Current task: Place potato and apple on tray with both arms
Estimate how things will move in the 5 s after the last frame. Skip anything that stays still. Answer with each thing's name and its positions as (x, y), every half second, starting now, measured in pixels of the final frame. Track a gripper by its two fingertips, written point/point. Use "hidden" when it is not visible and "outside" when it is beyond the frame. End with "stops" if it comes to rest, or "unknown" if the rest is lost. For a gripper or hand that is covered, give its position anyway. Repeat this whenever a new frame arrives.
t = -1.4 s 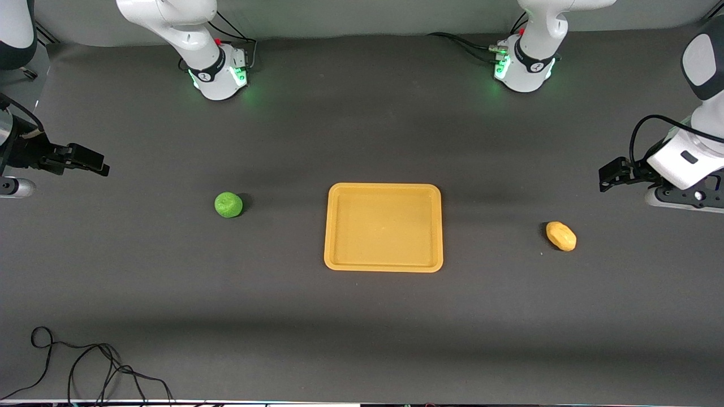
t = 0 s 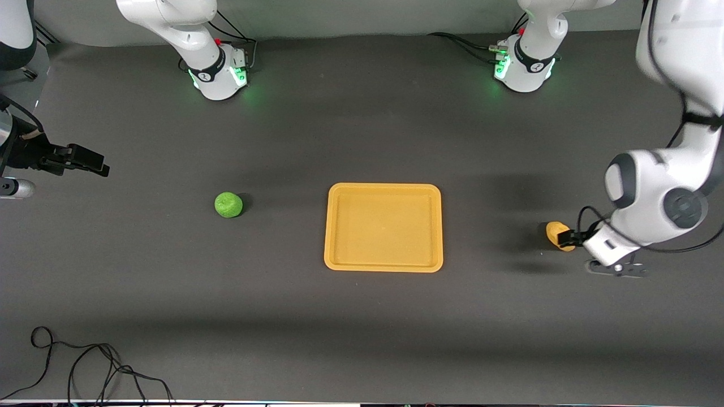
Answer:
yellow potato: (561, 236) (561, 233) (563, 228) (567, 224) hidden hidden hidden (423, 223) stops
green apple: (228, 205) (228, 205) (228, 205) (228, 205) (228, 205) (228, 205) (228, 205) (228, 205) (231, 205) (230, 204) (211, 200)
robot's left gripper: (563, 243)/(597, 246) (550, 240)/(580, 243) (555, 238)/(573, 238) (550, 238)/(569, 236) (442, 227)/(461, 225) (415, 223)/(433, 222) (418, 228)/(435, 227) (417, 230)/(448, 228) (517, 225)/(557, 221) (595, 191)/(639, 192) (598, 193)/(642, 193)
robot's right gripper: (66, 171)/(107, 172) (66, 171)/(107, 172) (80, 171)/(121, 171) (131, 143)/(170, 142) (136, 133)/(174, 128) (146, 147)/(183, 140) (178, 187)/(211, 181) (206, 210)/(235, 206) (216, 212)/(243, 208) (219, 209)/(241, 205) (201, 205)/(224, 201)

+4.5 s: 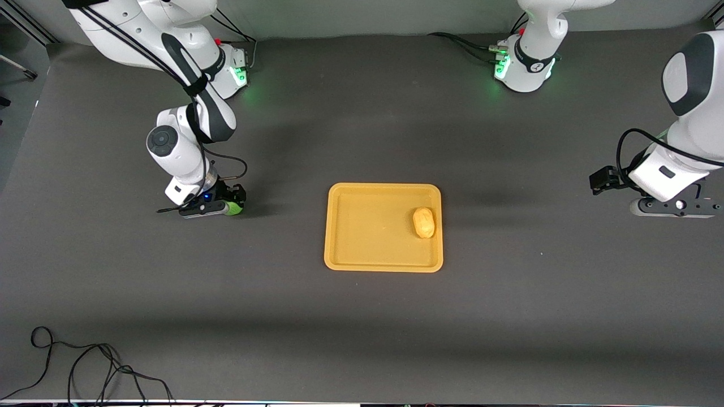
green apple: (230, 203) (209, 199) (176, 192) (273, 203) (342, 211) (382, 224) (381, 232) stops
robot's left gripper: (596, 191)/(640, 191) (598, 193)/(642, 194) (612, 176)/(660, 176) (620, 170)/(667, 171) (619, 176)/(664, 177) (618, 176)/(664, 177) (617, 177)/(663, 178) (613, 182)/(658, 185) stops
robot's right gripper: (219, 208)/(241, 205) (196, 203)/(220, 200) (157, 197)/(188, 193) (261, 201)/(293, 203) (360, 192)/(388, 197) (368, 227)/(392, 231) (369, 235)/(392, 238) (364, 236)/(393, 241) (347, 211)/(382, 220) (258, 174)/(302, 180) (104, 178)/(149, 179)

